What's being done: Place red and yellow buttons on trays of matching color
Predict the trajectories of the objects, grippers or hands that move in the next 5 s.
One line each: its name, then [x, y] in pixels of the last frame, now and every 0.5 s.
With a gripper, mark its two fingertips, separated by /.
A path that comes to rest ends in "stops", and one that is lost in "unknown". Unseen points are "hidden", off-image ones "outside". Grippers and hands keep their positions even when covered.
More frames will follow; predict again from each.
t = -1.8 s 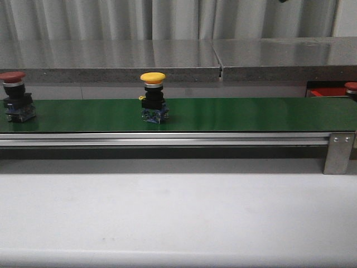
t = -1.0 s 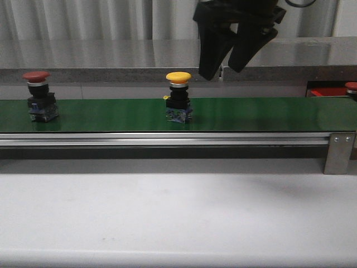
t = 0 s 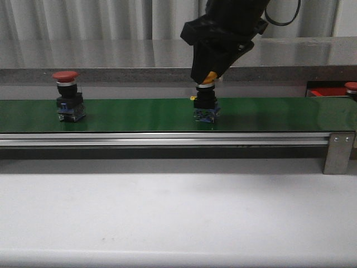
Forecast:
yellow push button: [206, 97] [232, 66] hidden hidden hidden hidden hidden hidden hidden hidden hidden
red push button: [69, 97] [84, 96] [99, 96] [114, 96] [129, 96] [144, 96] [160, 96] [175, 95] [190, 95] [207, 95] [221, 95]
robot's right gripper: [197, 75]/[212, 72] [211, 51]/[227, 51] [304, 11]/[324, 12] outside outside outside outside outside outside outside [297, 37]/[326, 41]

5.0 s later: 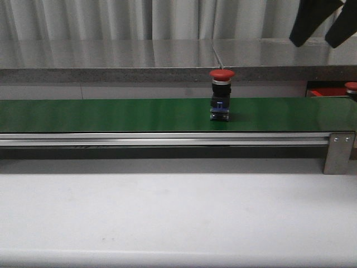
red push button: [221, 95] [237, 95] [252, 94] [258, 85] [327, 46] hidden hidden hidden hidden hidden hidden
robot's right gripper: [297, 37]/[326, 41] [241, 62]/[271, 70] [234, 81]/[263, 89] [243, 87]/[262, 91] [301, 36]/[322, 40] outside outside outside outside outside outside

